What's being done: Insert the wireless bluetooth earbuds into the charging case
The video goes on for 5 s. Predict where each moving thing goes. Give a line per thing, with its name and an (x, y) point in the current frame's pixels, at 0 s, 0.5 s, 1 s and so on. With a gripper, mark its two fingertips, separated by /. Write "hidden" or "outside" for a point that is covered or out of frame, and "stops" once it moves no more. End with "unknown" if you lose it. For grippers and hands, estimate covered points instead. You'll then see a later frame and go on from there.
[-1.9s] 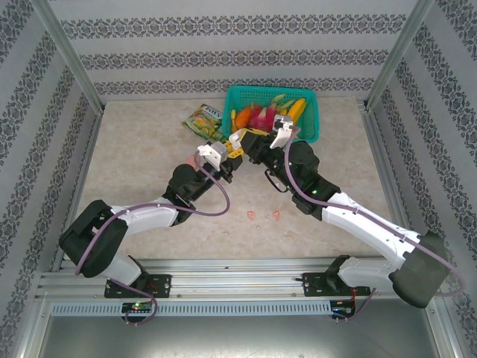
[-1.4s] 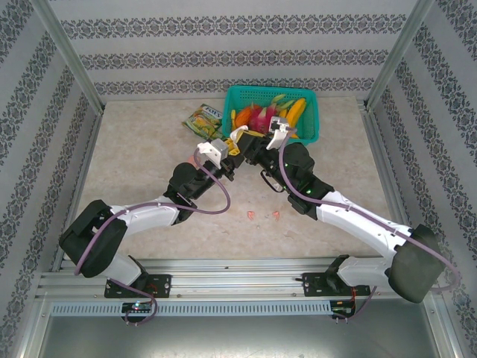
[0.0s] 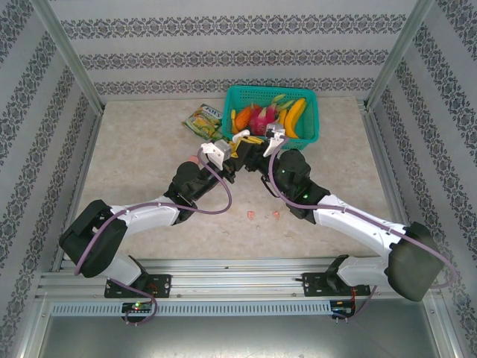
white charging case: (241, 139) (241, 139) (241, 139) (235, 144) (222, 152) (221, 152) (219, 152) (221, 152) (221, 153) (222, 154) (229, 159)
robot's left gripper: (242, 145)/(246, 148) (242, 146)/(246, 149) (244, 145)/(248, 149) (233, 150)/(237, 153) (222, 157)/(227, 161) (219, 158)/(224, 161) (219, 158)/(223, 161) (219, 158)/(224, 161) (220, 159)/(224, 162) (220, 159)/(224, 162) (227, 165)/(231, 168)
robot's right gripper: (238, 140)/(243, 139) (236, 141)/(247, 139) (248, 134)/(261, 135) (280, 134)/(293, 140) (273, 178)/(289, 182) (268, 183)/(282, 183) (272, 185)/(283, 185) (273, 184)/(282, 184) (274, 184)/(281, 184) (275, 181)/(282, 182) (270, 156)/(277, 157)

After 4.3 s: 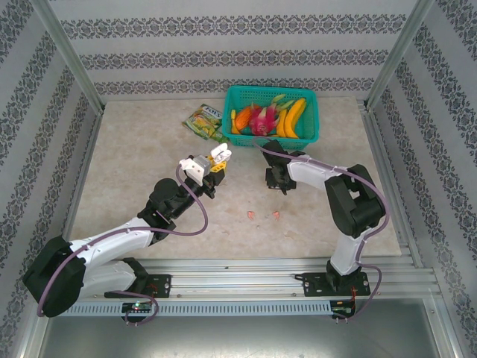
white charging case: (221, 154) (223, 155) (237, 165) (240, 161) (243, 157) stops
robot's left gripper: (220, 159)/(224, 162) (222, 160)/(226, 164) (235, 169)/(238, 173) (242, 163)/(245, 168) (243, 161)/(246, 165) stops
robot's right gripper: (276, 184)/(282, 184) (273, 166)/(280, 167) (261, 146)/(268, 146) (250, 142)/(257, 139) (249, 147)/(255, 144) (248, 146)/(255, 143) (252, 146)/(258, 143) (250, 147)/(256, 144) (250, 148)/(256, 145) (247, 151)/(254, 148) (247, 151)/(258, 146)

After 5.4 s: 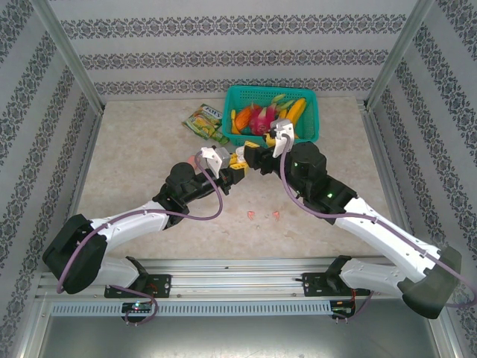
white charging case: (245, 154) (249, 160) (250, 164) (253, 162) (260, 169) hidden hidden (269, 175) stops
robot's left gripper: (245, 159)/(248, 163) (247, 163)/(250, 167) (248, 167)/(251, 171) (246, 164)/(249, 169) (262, 167)/(265, 169) (270, 170)/(273, 170) (263, 176)/(271, 176) (249, 171)/(262, 172) (201, 135)/(228, 140) (179, 152)/(203, 157) (186, 158)/(205, 163)
robot's right gripper: (246, 144)/(263, 137) (251, 117)/(264, 116) (247, 139)/(253, 139) (255, 153)/(263, 152) (278, 168)/(289, 170) (281, 170)/(294, 174) (281, 168)/(296, 172) (284, 167)/(299, 172) (286, 173)/(302, 178) (285, 179)/(301, 185) (284, 179)/(300, 185)

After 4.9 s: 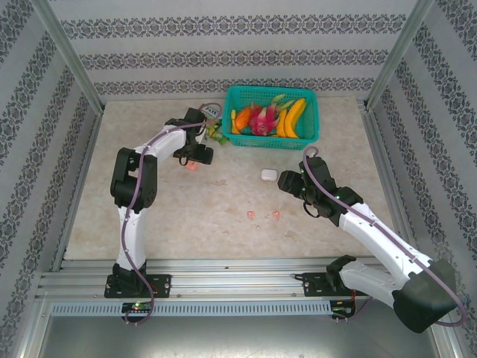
pink charging case: (192, 163) (192, 163) (193, 166) (199, 165) (200, 160) (203, 158) (209, 160) (214, 160) (217, 160) (219, 160) (223, 160)
robot's left gripper: (185, 157)/(205, 161) (185, 163)/(201, 167) (189, 167)/(199, 168) (196, 167)/(205, 164) (199, 162)/(205, 155) (202, 161)/(206, 152) (207, 163)/(211, 154) (210, 164)/(214, 155) (214, 164)/(217, 154) (214, 164)/(219, 154) (205, 171)/(214, 148)
robot's right gripper: (284, 179)/(300, 185) (284, 179)/(300, 185) (276, 180)/(292, 185) (247, 188)/(262, 189) (228, 185)/(242, 185) (214, 173)/(226, 172) (209, 166)/(220, 166) (211, 163)/(220, 163) (211, 163)/(219, 163) (213, 162)/(217, 162) (219, 163)/(223, 163)

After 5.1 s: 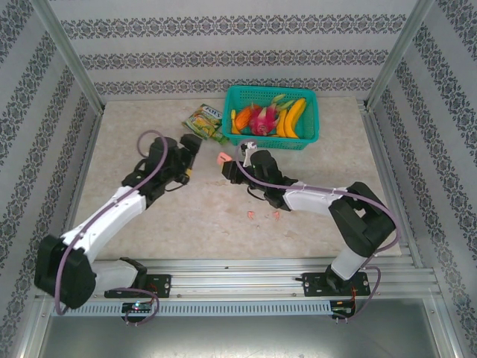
pink charging case: (224, 160) hidden hidden hidden (227, 197) (227, 197) (224, 203) (219, 213) (219, 213) (219, 213) hidden
robot's left gripper: (191, 167)/(200, 143) (148, 166)/(164, 145) (135, 165)/(151, 143) (136, 163)/(152, 141) (138, 162)/(154, 141) (148, 173)/(165, 154) stops
robot's right gripper: (223, 166)/(226, 166) (230, 181)/(234, 179) (227, 199)/(231, 196) (216, 206)/(225, 198) (220, 190)/(237, 184) (218, 187)/(235, 185) (211, 202)/(228, 199) (209, 208)/(228, 200) (210, 213)/(228, 203) (212, 216)/(229, 206) (212, 217)/(227, 209)

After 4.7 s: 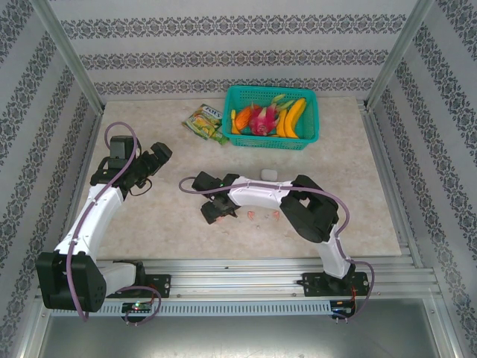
pink charging case: (218, 214) hidden hidden (221, 169) (217, 166) (216, 166) (216, 168) (217, 168) (218, 167) (216, 165) (222, 162)
robot's left gripper: (150, 172)/(168, 154) (150, 172)/(168, 153) (157, 178)/(173, 161) (183, 186)/(199, 175) (201, 181)/(214, 178) (207, 174)/(218, 171) (209, 172)/(218, 170) (212, 169)/(218, 167) (215, 169)/(219, 168) (215, 168)/(218, 167) (218, 162)/(221, 163)
robot's right gripper: (212, 217)/(229, 207) (212, 217)/(227, 210) (213, 194)/(228, 194) (218, 167)/(231, 173) (214, 159)/(224, 168) (213, 162)/(222, 173) (214, 163)/(222, 174) (212, 161)/(220, 172) (213, 162)/(221, 173) (218, 152)/(228, 167) (244, 171)/(259, 177)

